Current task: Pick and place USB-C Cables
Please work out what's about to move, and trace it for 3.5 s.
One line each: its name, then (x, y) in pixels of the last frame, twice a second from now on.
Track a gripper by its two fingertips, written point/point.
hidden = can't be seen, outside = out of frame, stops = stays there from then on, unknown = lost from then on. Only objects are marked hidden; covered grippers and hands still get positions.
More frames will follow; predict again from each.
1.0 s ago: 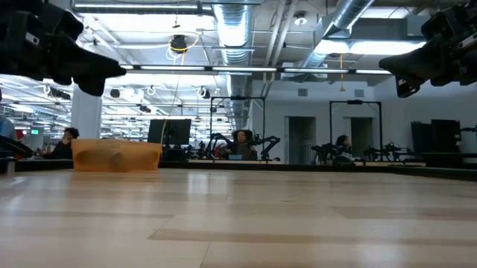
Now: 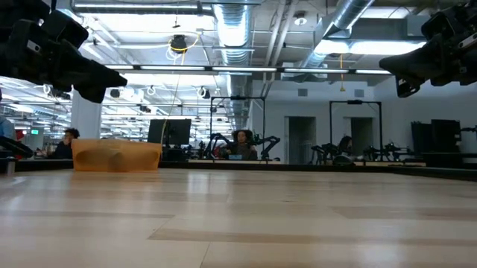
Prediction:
robot's left gripper: (125, 82)/(118, 77) (123, 51)/(116, 43) (122, 59)/(115, 52) stops

